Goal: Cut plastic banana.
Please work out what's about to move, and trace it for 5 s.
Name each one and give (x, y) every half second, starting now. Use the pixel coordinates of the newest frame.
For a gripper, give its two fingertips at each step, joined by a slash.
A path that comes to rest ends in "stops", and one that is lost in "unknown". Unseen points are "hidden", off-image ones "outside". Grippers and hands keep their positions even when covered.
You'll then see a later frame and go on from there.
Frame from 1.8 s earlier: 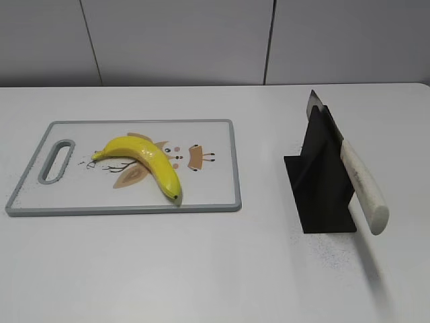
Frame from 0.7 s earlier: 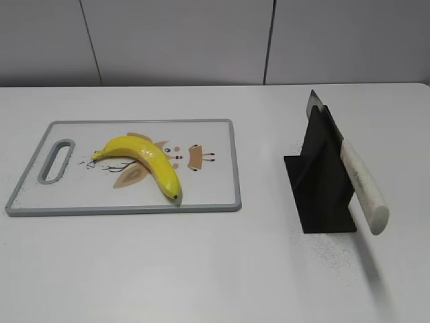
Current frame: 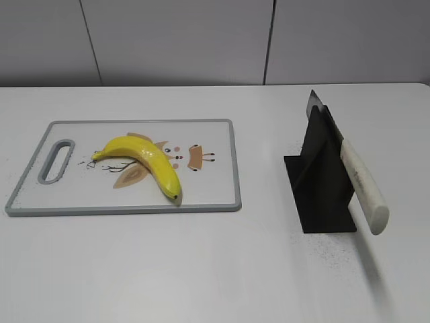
white-handled knife: (345, 155) (345, 155) (345, 155) (345, 155) (344, 155) (350, 147) (367, 113) (339, 73) (268, 44) (205, 66) (180, 68)
robot's left gripper: outside outside outside outside outside outside outside outside outside (53, 16)/(58, 59) (97, 64)/(96, 99)
robot's right gripper: outside outside (407, 168)/outside (352, 191)/(393, 186) (351, 207)/(366, 207) (352, 193)/(366, 194) (375, 158)/(391, 159) (387, 94)/(401, 90) (326, 56)/(331, 47) (270, 83)/(268, 74) (245, 83)/(244, 74)

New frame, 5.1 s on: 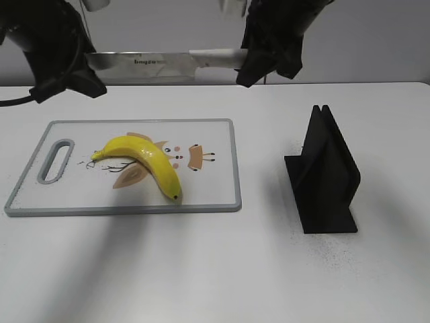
white-handled knife: (177, 65) (173, 87) (177, 132) (175, 107) (173, 83) (183, 70) (214, 49) (268, 27) (316, 45) (355, 100) (374, 136)
robot's left gripper: (98, 63)/(97, 95) (104, 90)/(104, 91) (123, 137)/(123, 137) (128, 147)/(128, 148) (107, 86)/(107, 87) (107, 34)/(121, 74) outside/(26, 57) outside outside outside outside
robot's right gripper: (242, 83)/(240, 74) (237, 95)/(236, 87) (232, 138)/(231, 131) (235, 145)/(234, 138) (237, 89)/(236, 81) (239, 83)/(238, 75) (255, 73)/(260, 67) (288, 44)/(299, 42) (334, 82)/(347, 81) (383, 147)/(398, 148) (387, 169)/(403, 170)

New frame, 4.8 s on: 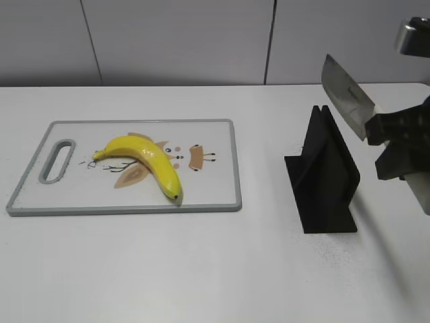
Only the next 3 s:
white-handled knife: (378, 133) (368, 140) (358, 147) (348, 154) (345, 156) stops
robot's right gripper: (387, 167)/(402, 168) (377, 170)/(391, 171) (367, 178)/(381, 178) (354, 190)/(374, 190) (349, 175)/(398, 171) outside outside

